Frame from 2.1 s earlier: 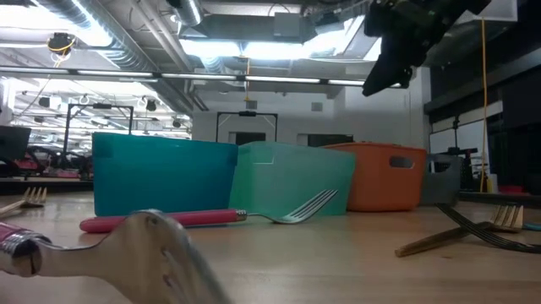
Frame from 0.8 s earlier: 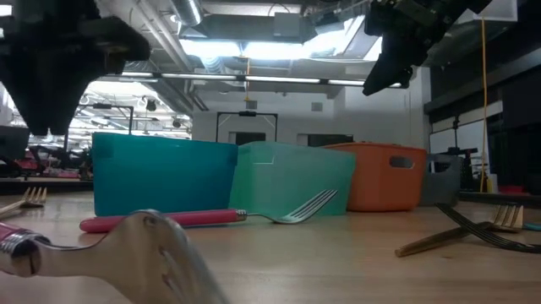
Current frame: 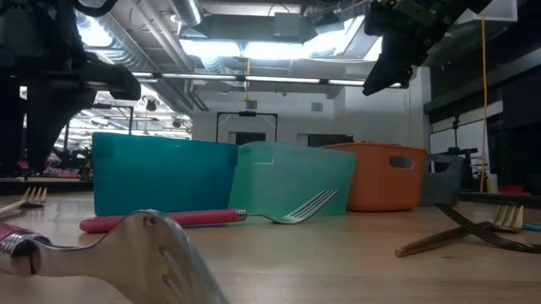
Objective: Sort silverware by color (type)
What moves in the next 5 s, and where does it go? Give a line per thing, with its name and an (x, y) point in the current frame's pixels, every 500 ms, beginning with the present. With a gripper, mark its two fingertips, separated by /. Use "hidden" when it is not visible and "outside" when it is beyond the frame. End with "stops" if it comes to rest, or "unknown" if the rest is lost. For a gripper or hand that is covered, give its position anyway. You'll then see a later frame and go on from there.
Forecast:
gold fork: (7, 208) (7, 208) (7, 208) (7, 208) (7, 208) (14, 201) (22, 176) (51, 127) hidden hidden (319, 67)
robot's left gripper: (7, 168)/(29, 169) outside/(20, 197) outside/(23, 204) outside/(14, 218) outside/(11, 219) (3, 218)/(7, 218) (15, 182)/(18, 182) (92, 116)/(94, 115) (191, 42)/(191, 41) (272, 11)/(272, 11) (325, 42)/(325, 42)
robot's right gripper: (367, 86)/(367, 91) (367, 86)/(367, 91) (367, 86)/(367, 91) (368, 87)/(368, 92) (368, 87)/(368, 92) (368, 87)/(368, 92) (368, 86)/(368, 92) (368, 86)/(367, 92) (368, 86)/(367, 92) (374, 61)/(374, 68) (389, 28)/(387, 36)

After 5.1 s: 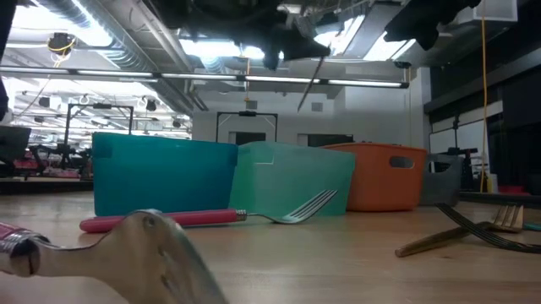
gold fork: (319, 67) (331, 102) (325, 128) (325, 145) (327, 154) hidden hidden hidden hidden hidden hidden
teal plastic bin: (163, 176) (163, 176) (163, 176) (156, 175) (139, 175) stops
translucent mint green bin: (292, 179) (292, 179) (292, 179) (285, 179) (274, 178) stops
orange plastic basket: (371, 177) (371, 177) (366, 177) (357, 176) (349, 175) (347, 175) (349, 176) stops
robot's left gripper: (330, 52)/(330, 52) (339, 101)/(339, 102) (330, 129)/(330, 129) (329, 159)/(328, 159) (329, 160)/(329, 161) (330, 158)/(329, 161) (337, 148)/(336, 152) (343, 112)/(344, 115) (323, 52)/(324, 54) (265, 11)/(265, 11) (212, 10)/(211, 7)
robot's right gripper: (389, 28)/(387, 36) (384, 38)/(383, 45) (376, 55)/(376, 61) (374, 61)/(374, 68) (374, 61)/(374, 68) (374, 61)/(374, 68) (374, 61)/(374, 68) (376, 62)/(375, 68) (378, 62)/(377, 69) (384, 41)/(380, 50) (425, 44)/(412, 54)

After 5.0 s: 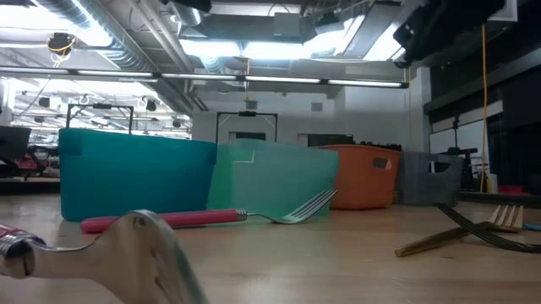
gold fork: (465, 231) (465, 231) (465, 231) (465, 231) (465, 231) (465, 231) (465, 231) (462, 230) (450, 226) (445, 201) (413, 159)
robot's right gripper: (425, 44)/(412, 54) (477, 135)/(453, 138) (490, 198)/(462, 196) (501, 217)/(470, 213) (495, 213)/(464, 210) (500, 224)/(469, 220) (501, 247)/(469, 240) (489, 246)/(467, 240) (476, 242)/(474, 241) (459, 209)/(459, 209) (452, 153)/(452, 153)

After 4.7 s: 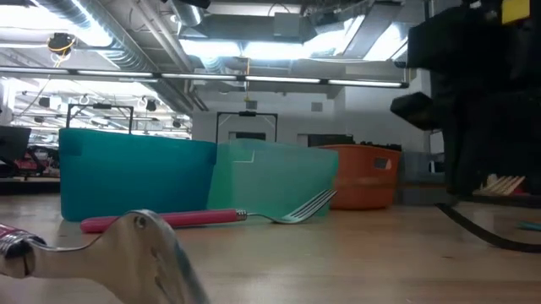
gold fork: (442, 184) (394, 142) (345, 100) (319, 104) (320, 133) (325, 149) hidden hidden hidden hidden hidden
robot's right gripper: (457, 188)/(457, 188) (431, 118)/(430, 118) (342, 73)/(342, 73) (324, 104)/(324, 104) (322, 136)/(322, 136) (333, 163)/(333, 163) (337, 174)/(337, 174) (337, 189)/(337, 189) (337, 189)/(337, 189) (335, 191)/(338, 190) (332, 173)/(335, 173)

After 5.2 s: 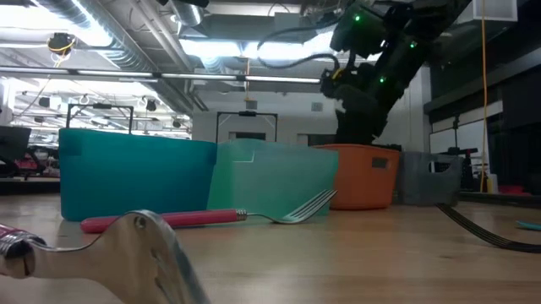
teal-handled fork: hidden hidden hidden hidden hidden hidden hidden hidden (2, 188) (24, 63) (124, 36)
robot's left gripper: (208, 5)/(207, 1) outside (81, 33)/(72, 23) outside outside outside outside outside outside outside (127, 52)/(124, 51)
robot's right gripper: (329, 159)/(333, 160) (350, 123)/(352, 127) (374, 118)/(372, 122) (378, 116)/(375, 120) stops

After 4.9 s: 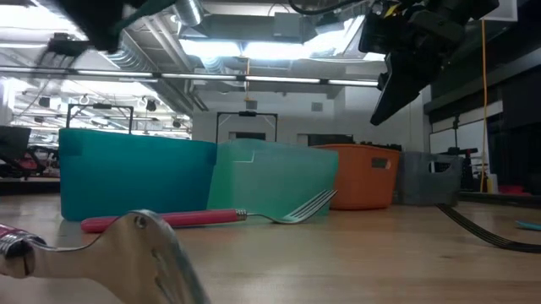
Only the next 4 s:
teal-handled fork: (108, 33) (189, 49) (146, 118) (137, 145) (140, 153) hidden hidden hidden hidden
robot's left gripper: (107, 52)/(104, 51) (170, 74)/(168, 74) (130, 133)/(127, 133) (113, 168)/(111, 169) (125, 170)/(123, 170) (121, 170)/(117, 171) (121, 170)/(116, 171) (121, 170)/(116, 171) (125, 170)/(121, 170)

